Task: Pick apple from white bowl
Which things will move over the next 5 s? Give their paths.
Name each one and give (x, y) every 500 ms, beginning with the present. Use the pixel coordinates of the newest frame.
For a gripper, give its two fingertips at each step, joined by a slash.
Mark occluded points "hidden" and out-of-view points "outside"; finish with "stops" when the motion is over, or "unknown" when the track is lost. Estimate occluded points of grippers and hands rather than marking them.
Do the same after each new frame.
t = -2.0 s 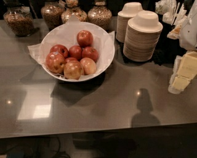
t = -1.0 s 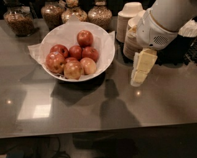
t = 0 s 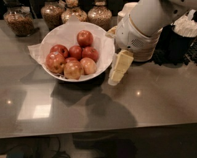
robot gripper: (112, 83)/(106, 35) (98, 82)/(94, 38) (83, 82)/(81, 42) (73, 81)/(72, 46) (70, 80)/(70, 52) (67, 78)/(68, 58) (65, 77)/(67, 60) (64, 77)/(67, 61) (64, 74)/(66, 58) (67, 64)/(66, 52) (70, 45)/(69, 41)

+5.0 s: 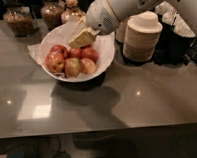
robot gripper: (70, 45)/(69, 41) (72, 37)/(70, 33) (72, 36)/(70, 32) (73, 47)/(72, 32) (77, 59)/(75, 21) (74, 62)/(74, 20) (63, 65)/(67, 27) (59, 65)/(63, 35) (57, 67)/(61, 41) (55, 69)/(59, 44) (54, 69)/(58, 45)

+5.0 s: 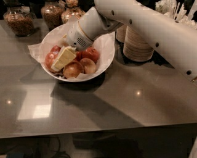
robot gripper: (54, 69)/(58, 45) (52, 70)/(55, 47) (50, 70)/(54, 39) (48, 68)/(50, 37) (48, 68)/(49, 40) (51, 71)/(52, 46) (54, 75)/(56, 51) (53, 74)/(56, 51) (52, 70)/(55, 52) stops

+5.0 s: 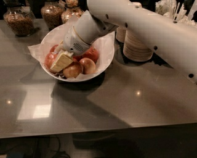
red apple with sticker: (54, 63) (56, 59) (62, 48) (69, 48) (77, 51) stops
robot gripper: (52, 70)/(55, 52) (54, 66)/(57, 48) (60, 53)/(62, 36) (71, 41)/(70, 33) (74, 36)/(73, 33) (74, 36)/(72, 33) (74, 36)/(72, 33) (73, 42)/(74, 32) (72, 48)/(75, 32) (72, 52)/(76, 32) (72, 53)/(76, 34)

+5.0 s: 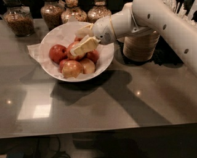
red apple with sticker: (77, 51) (77, 51) (77, 51) (77, 51) (76, 50) (77, 41) (80, 29) (84, 17) (86, 9) (86, 10) (93, 15)
robot gripper: (72, 53)/(76, 34) (71, 56)/(75, 39) (71, 57)/(75, 41) (72, 58)/(76, 42) (71, 57)/(76, 42) (74, 49)/(78, 33) (77, 38)/(80, 20) (82, 28)/(85, 8) (83, 20)/(87, 1) (83, 21)/(87, 1) (89, 27)/(92, 4)

